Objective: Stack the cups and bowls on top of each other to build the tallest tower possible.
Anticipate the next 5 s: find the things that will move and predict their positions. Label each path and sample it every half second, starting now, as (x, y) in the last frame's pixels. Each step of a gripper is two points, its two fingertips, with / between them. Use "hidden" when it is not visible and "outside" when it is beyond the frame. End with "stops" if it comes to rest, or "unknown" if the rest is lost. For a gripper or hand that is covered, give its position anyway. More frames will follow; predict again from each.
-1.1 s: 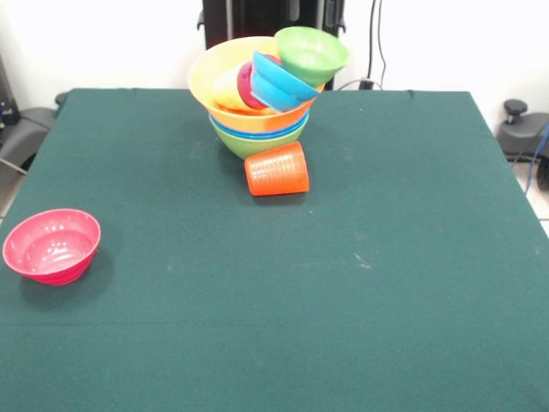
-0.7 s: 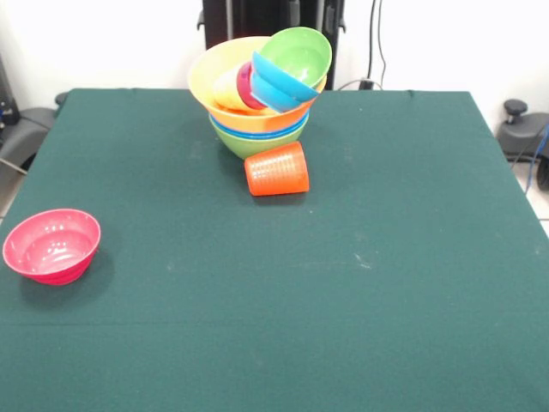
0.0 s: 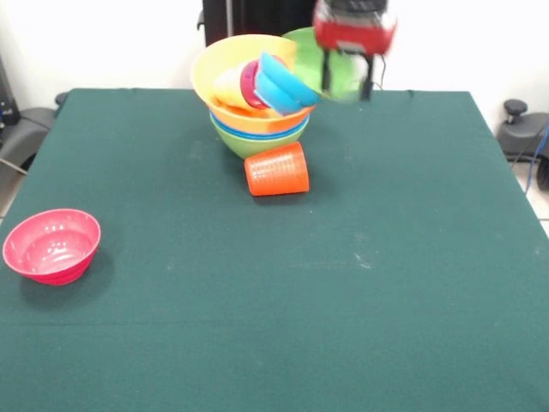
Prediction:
small green bowl: (321, 64) (335, 146) (344, 152) stops
small blue bowl: (285, 85) (268, 82) stops
yellow cup: (238, 86) (244, 98) stops
gripper: (364, 102)/(336, 98) (393, 126)/(365, 121) (381, 45)/(351, 40) (354, 16)/(322, 11) outside outside outside outside outside outside outside

